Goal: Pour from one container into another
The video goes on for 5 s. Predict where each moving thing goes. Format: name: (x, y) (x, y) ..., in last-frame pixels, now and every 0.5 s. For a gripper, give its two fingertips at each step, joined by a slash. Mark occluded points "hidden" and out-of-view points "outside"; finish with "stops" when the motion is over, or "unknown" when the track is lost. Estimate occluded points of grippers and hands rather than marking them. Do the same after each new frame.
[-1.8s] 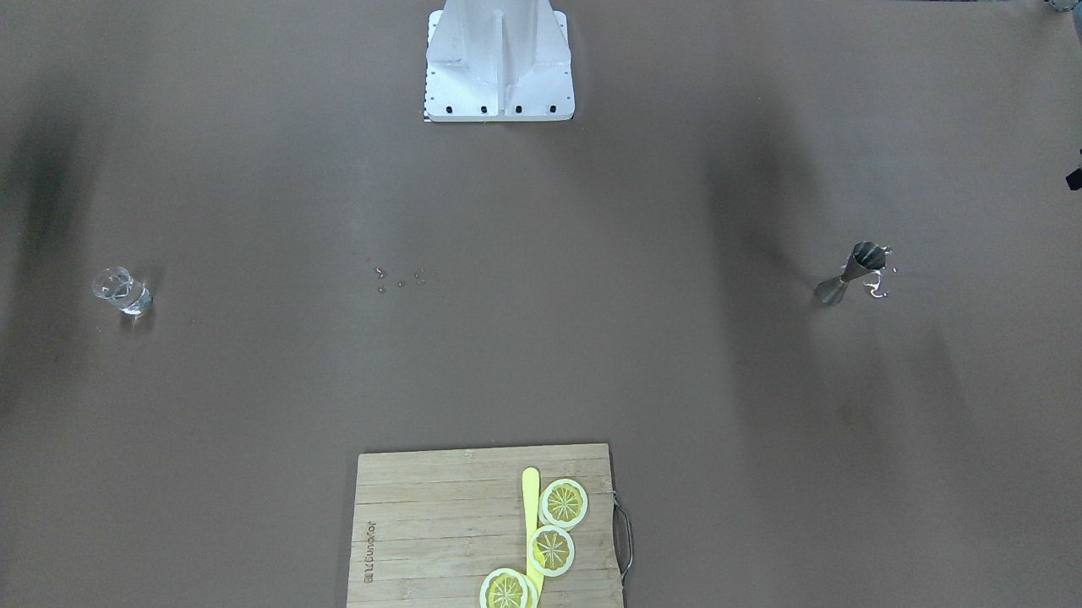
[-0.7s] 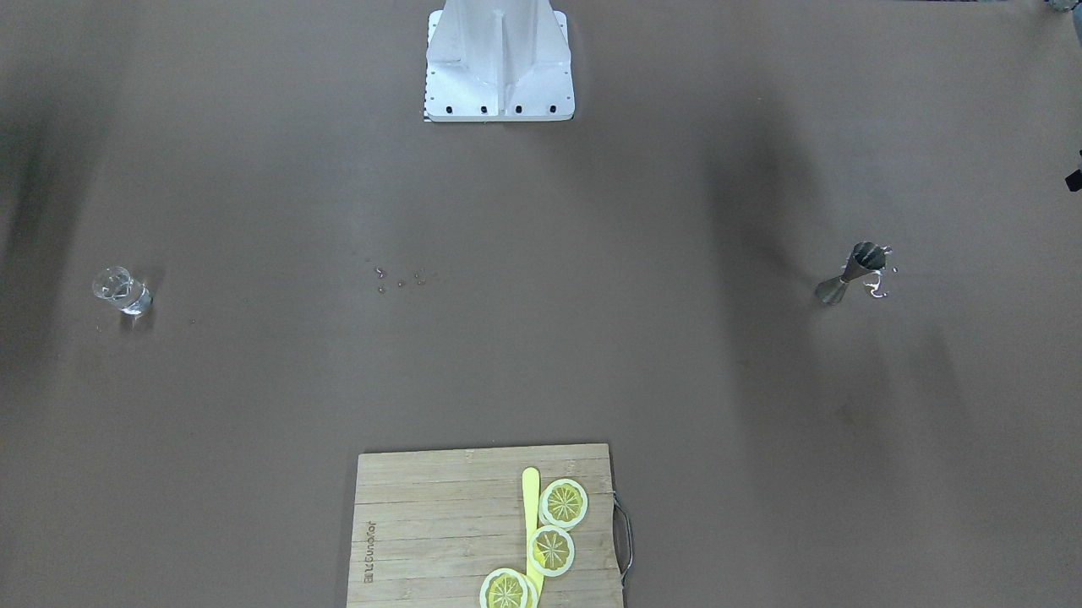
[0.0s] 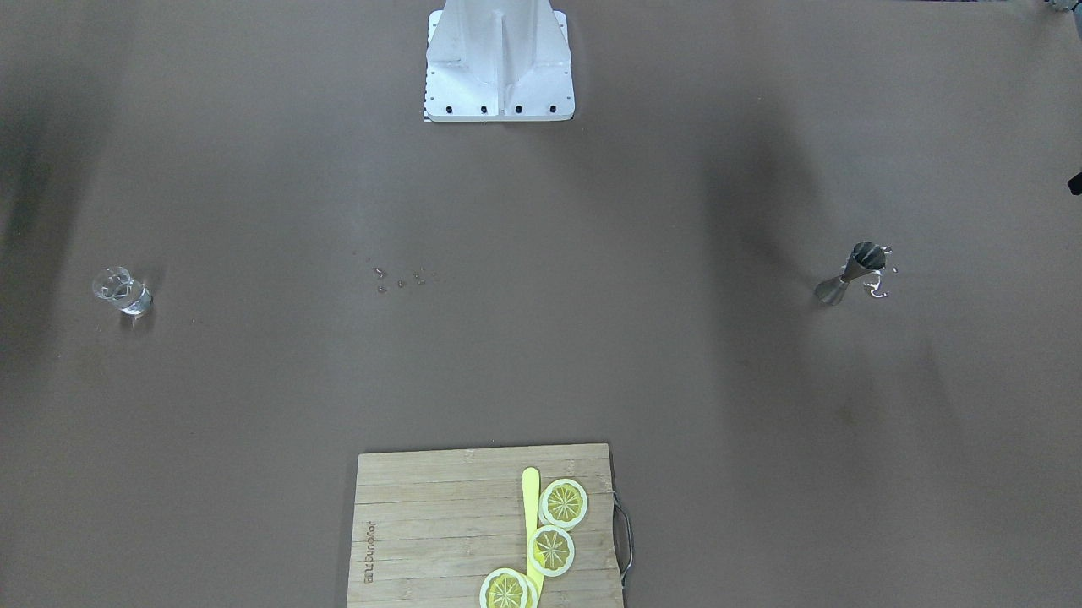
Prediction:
robot's left gripper: outside/(1074, 190) outside/(1080, 207) outside outside outside/(1028, 263) outside/(1027, 280) (1060, 276)/(993, 293) (1023, 273)/(958, 294) (964, 261)/(904, 278) (925, 248)/(871, 260) (910, 253)/(859, 265)
robot's right gripper: outside outside outside outside outside outside outside (4, 217)/outside (35, 238)/outside (64, 235)/(1, 276) (100, 249)/(44, 291)

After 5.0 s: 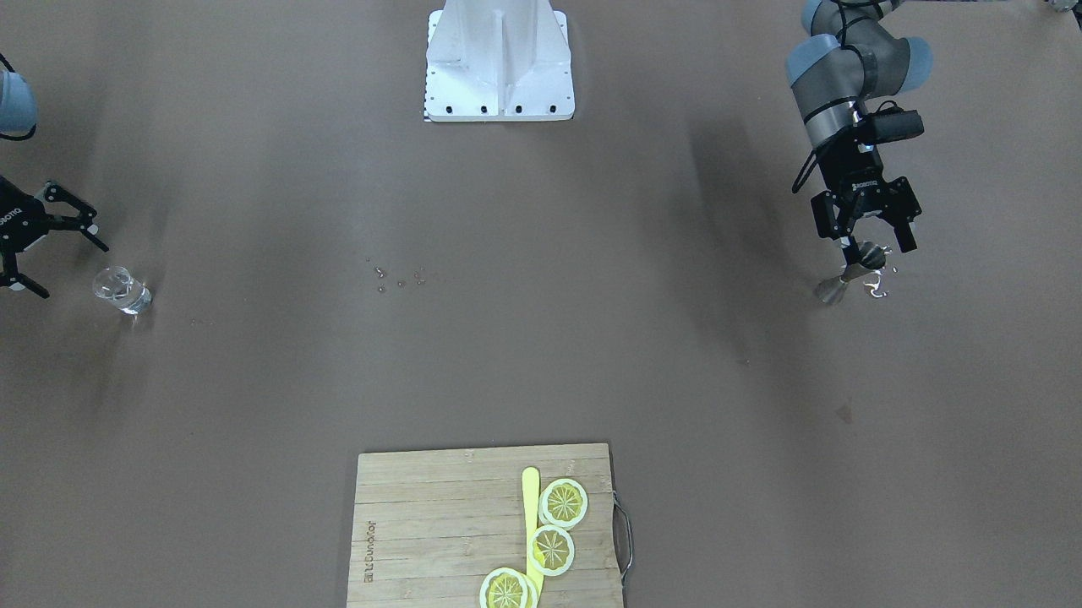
steel double-cone jigger: (850, 274) (850, 274) (850, 274) (850, 274) (851, 272) (849, 265) (840, 251) (831, 236) (788, 227) (741, 219) (688, 216)
robot's left gripper: (910, 253)/(858, 265) (896, 264)/(844, 276) (885, 276)/(834, 289) (884, 281)/(837, 294) (871, 292)/(851, 298) (863, 293)/(851, 297) (857, 285)/(845, 287) (841, 266)/(828, 269) (795, 263)/(780, 264) (750, 256)/(735, 256) (686, 249)/(672, 244)
robot's right gripper: (103, 250)/(47, 293) (117, 252)/(62, 295) (120, 255)/(67, 298) (138, 257)/(87, 301) (144, 265)/(92, 307) (140, 275)/(90, 318) (151, 274)/(103, 318) (159, 276)/(117, 316) (159, 283)/(132, 310) stops

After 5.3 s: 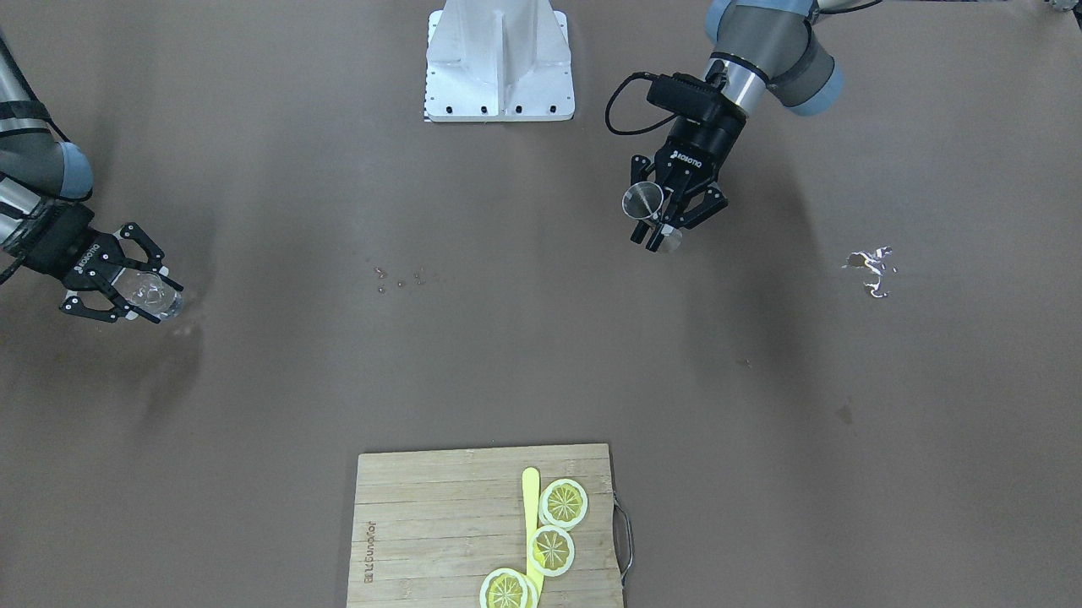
clear glass measuring cup: (151, 294) (216, 300) (282, 306) (317, 295) (334, 277) (339, 254) (346, 236) (354, 228) (363, 220) (372, 215) (381, 214)
steel double-cone jigger: (653, 216) (593, 247) (533, 278) (478, 265) (446, 251) (442, 251) stops
robot's left gripper: (647, 253)/(635, 246) (585, 282)/(577, 272) (520, 309)/(516, 297) (458, 290)/(457, 278) (425, 271)/(425, 259) stops
robot's right gripper: (180, 292)/(160, 320) (239, 298)/(221, 328) (307, 305)/(293, 337) (343, 292)/(331, 325) (358, 276)/(349, 309) (360, 255)/(354, 288) (362, 224)/(355, 258) (364, 210)/(357, 243) (373, 210)/(366, 243) (383, 209)/(375, 242) (387, 207)/(378, 241)

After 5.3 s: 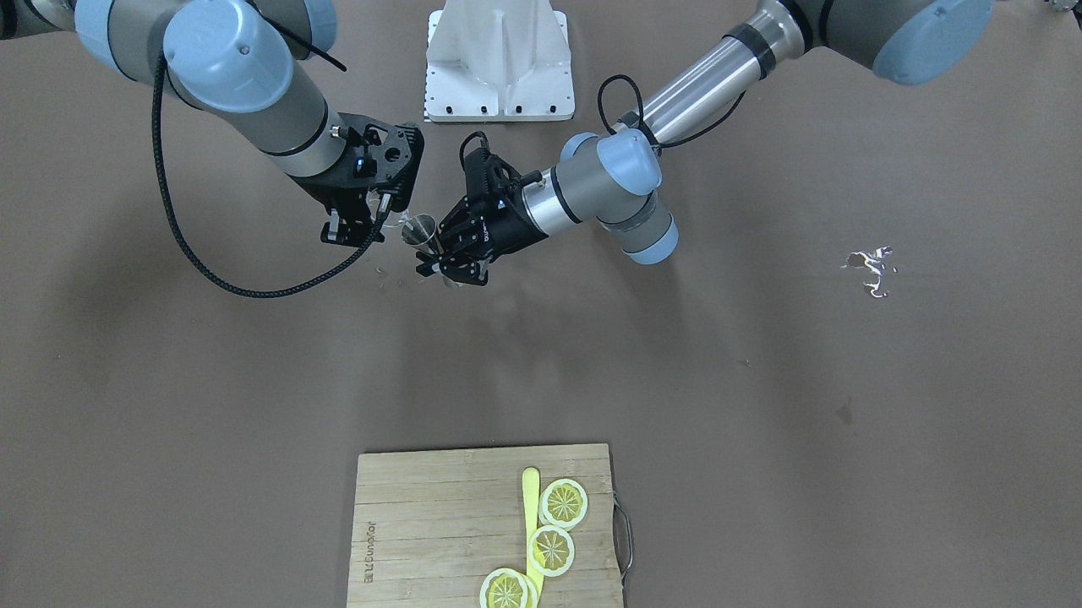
clear glass measuring cup: (387, 213) (392, 212) (396, 210) (399, 209) (398, 207) (395, 205) (377, 203) (357, 201) (337, 200) (272, 239) (198, 288)
steel double-cone jigger: (435, 248) (434, 248) (433, 248) (432, 248) (431, 246) (428, 244) (429, 243) (430, 243) (431, 243) (468, 247) (513, 252)
robot's left gripper: (420, 273)/(419, 261) (420, 273)/(419, 261) (418, 272)/(418, 260) (416, 272)/(416, 260) (413, 271)/(412, 259) (410, 268)/(410, 257) (410, 268)/(410, 256) (409, 268)/(409, 256) (413, 267)/(413, 255) (435, 272)/(434, 261) (484, 277)/(481, 265)
robot's right gripper: (390, 206)/(381, 239) (388, 203)/(379, 236) (391, 201)/(382, 234) (393, 198)/(384, 231) (390, 196)/(381, 229) (387, 194)/(377, 227) (385, 195)/(377, 229) (398, 207)/(389, 241) (355, 203)/(343, 238) (286, 218)/(269, 252) (180, 284)/(155, 316)

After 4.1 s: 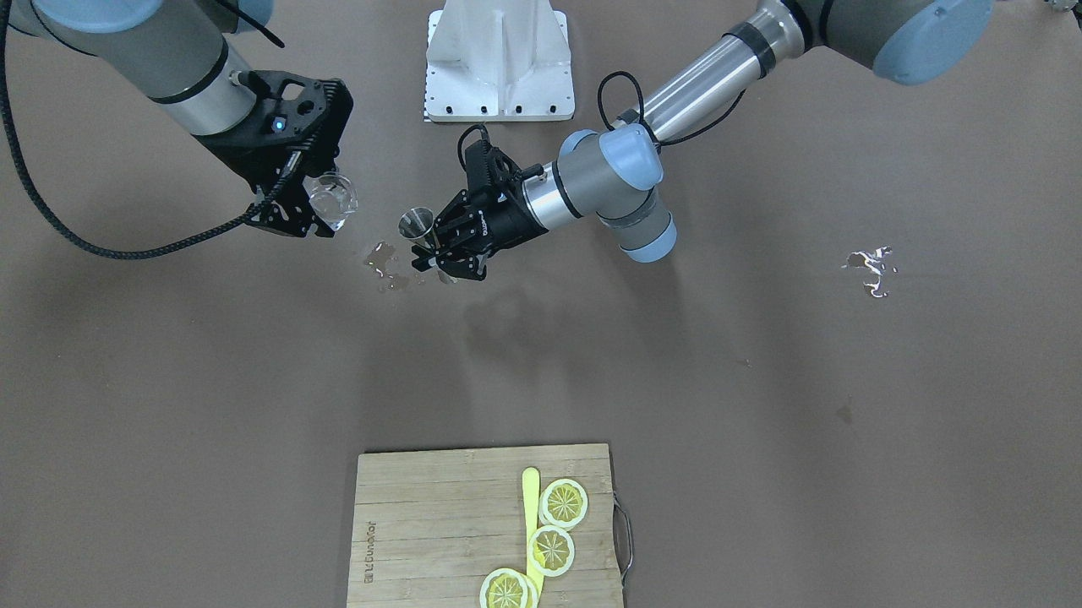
clear glass measuring cup: (333, 199) (259, 248) (184, 297) (122, 332) (92, 329) (76, 327) (74, 325) (77, 323) stops
steel double-cone jigger: (431, 243) (476, 248) (522, 253) (573, 257) (641, 258) (710, 258) (759, 266) (789, 279) (813, 299) (833, 323) (842, 329)
robot's left gripper: (415, 267)/(415, 256) (443, 273)/(441, 262) (495, 279)/(491, 268) (557, 290)/(549, 280) (625, 299)/(612, 290) (717, 299)/(700, 294) (762, 306)/(744, 304) (794, 316)/(777, 315) (822, 339)/(806, 341) (842, 355)/(828, 358) (862, 357)/(849, 362)
robot's right gripper: (344, 201)/(331, 236) (265, 227)/(247, 261) (174, 299)/(148, 331) (157, 333)/(131, 364) (124, 332)/(99, 361) (106, 325)/(81, 352) (106, 325)/(81, 352) (103, 322)/(79, 349) (106, 320)/(82, 346) (107, 319)/(83, 346) (110, 307)/(70, 352)

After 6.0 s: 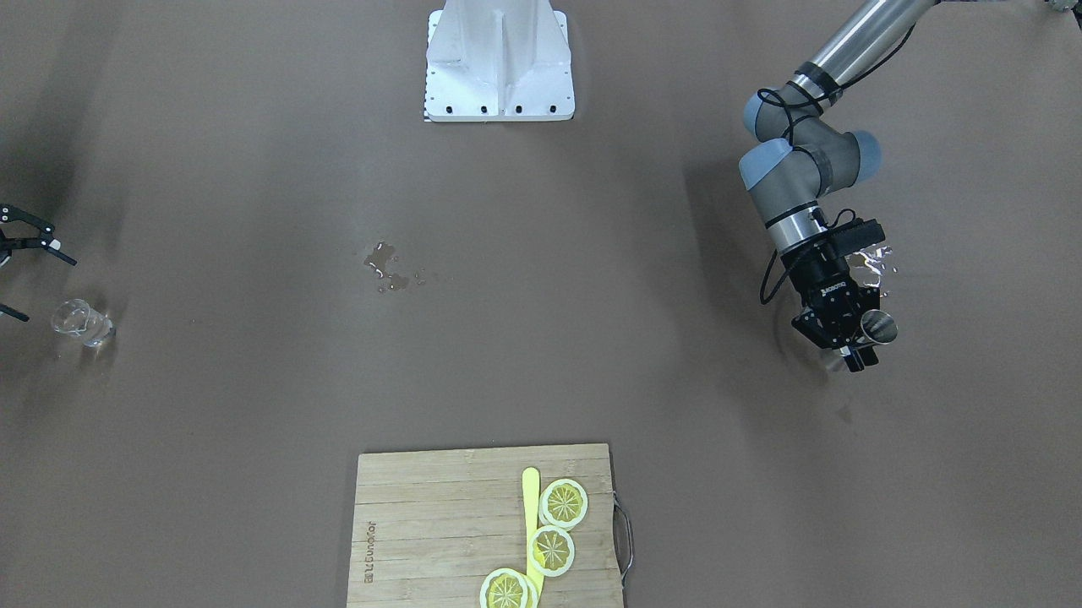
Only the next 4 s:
robot's left gripper: (872, 366)/(860, 372) (874, 368)/(863, 373) (879, 364)/(855, 375) (887, 351)/(838, 373) (886, 347)/(836, 369) (900, 329)/(849, 352) (909, 304)/(854, 325) (897, 277)/(833, 296) (840, 262)/(770, 269)
robot's right gripper: (73, 266)/(29, 317) outside outside outside outside outside outside stops

